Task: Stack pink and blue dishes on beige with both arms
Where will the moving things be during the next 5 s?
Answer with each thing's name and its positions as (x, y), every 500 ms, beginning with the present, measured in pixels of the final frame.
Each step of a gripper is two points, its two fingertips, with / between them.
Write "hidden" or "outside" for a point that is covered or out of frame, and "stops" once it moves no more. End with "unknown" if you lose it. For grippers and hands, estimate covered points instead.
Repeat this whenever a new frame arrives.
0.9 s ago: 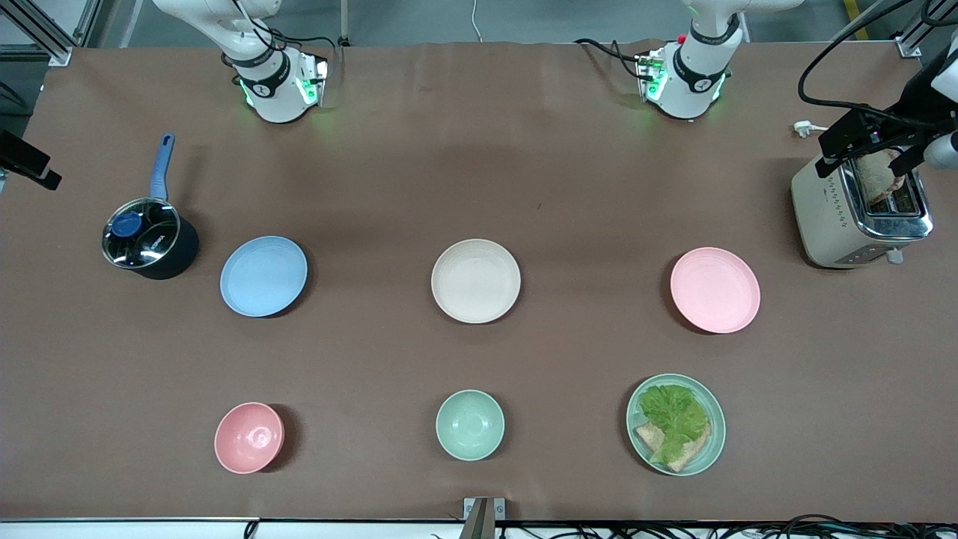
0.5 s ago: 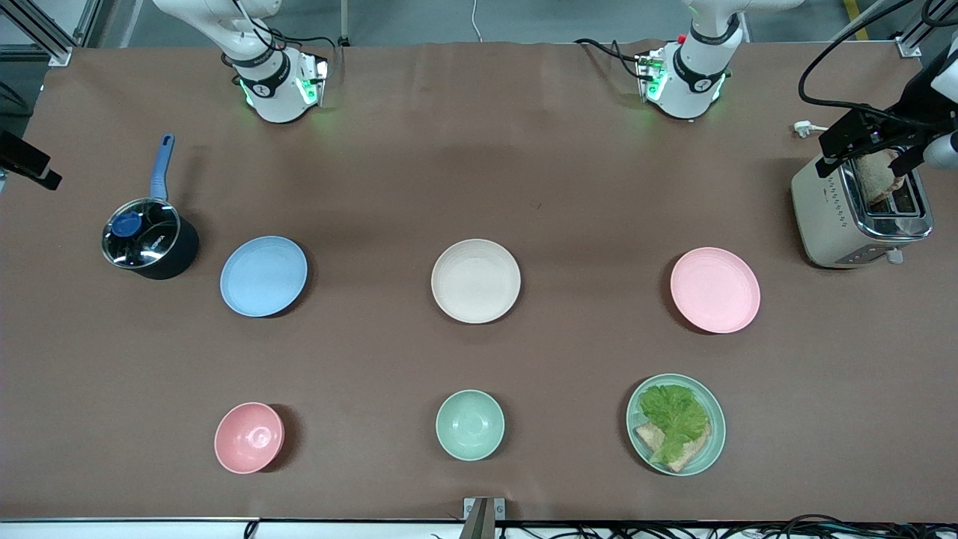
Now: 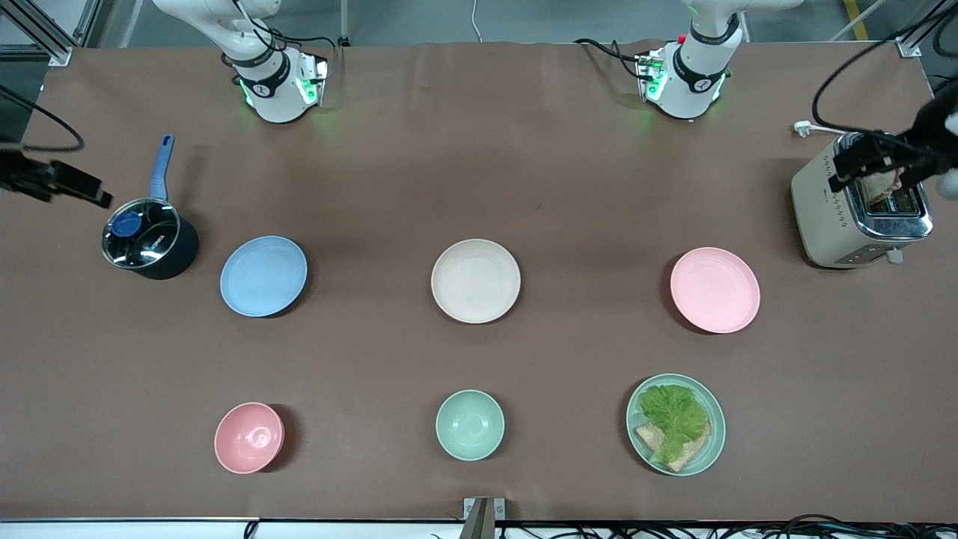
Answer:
blue plate: (263, 275) (263, 275) (265, 276) (268, 277) (269, 277) (260, 278) (252, 279) (263, 278) (337, 271) (411, 264) (463, 266)
pink plate: (714, 289) (714, 289) (714, 290) (713, 291) (706, 292) (639, 289) (572, 285) (516, 283) (497, 281) (478, 279) (477, 279)
robot's left gripper: (833, 187)/(898, 183) (822, 261)/(872, 263) (771, 303)/(812, 305) (735, 310)/(763, 314) (744, 311)/(749, 312) (747, 304)/(749, 304) (634, 294)/(636, 295) (547, 289)/(549, 289) (521, 280)/(524, 280) (516, 291)/(543, 294) (618, 307)/(663, 306)
robot's right gripper: (53, 196)/(107, 202) (141, 262)/(184, 261) (192, 286)/(226, 278) (218, 283)/(241, 278) (235, 279)/(238, 278) (219, 277)/(220, 277) (178, 278)/(180, 278) (219, 271)/(221, 271) (308, 263)/(311, 263) (364, 255)/(366, 255) (421, 258)/(423, 258)

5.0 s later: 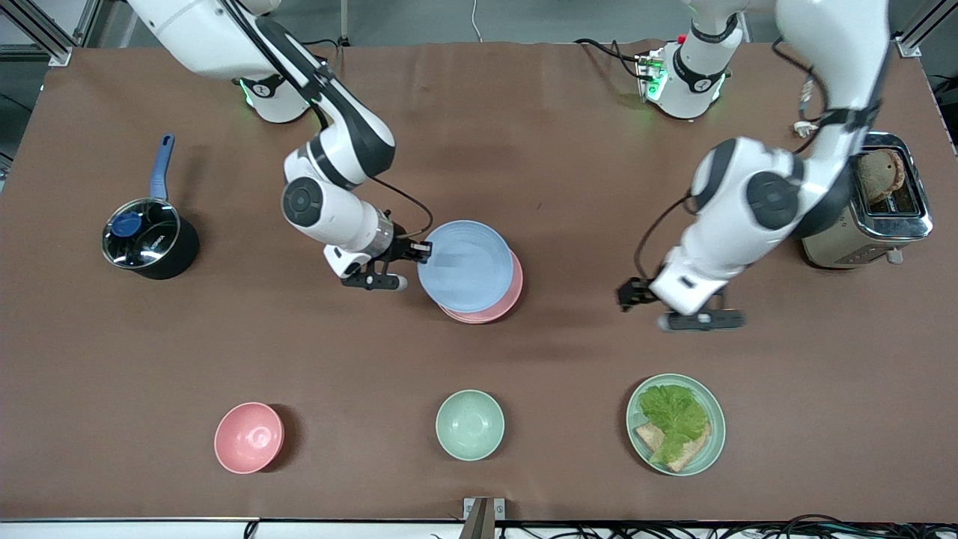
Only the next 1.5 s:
robot's left gripper: (625, 308)/(670, 306) (764, 292)/(820, 287) (817, 211)/(882, 206) (821, 174)/(890, 171)
robot's right gripper: (422, 259)/(424, 259) (433, 262)/(439, 263) (397, 277)/(428, 275) (237, 276)/(288, 282)

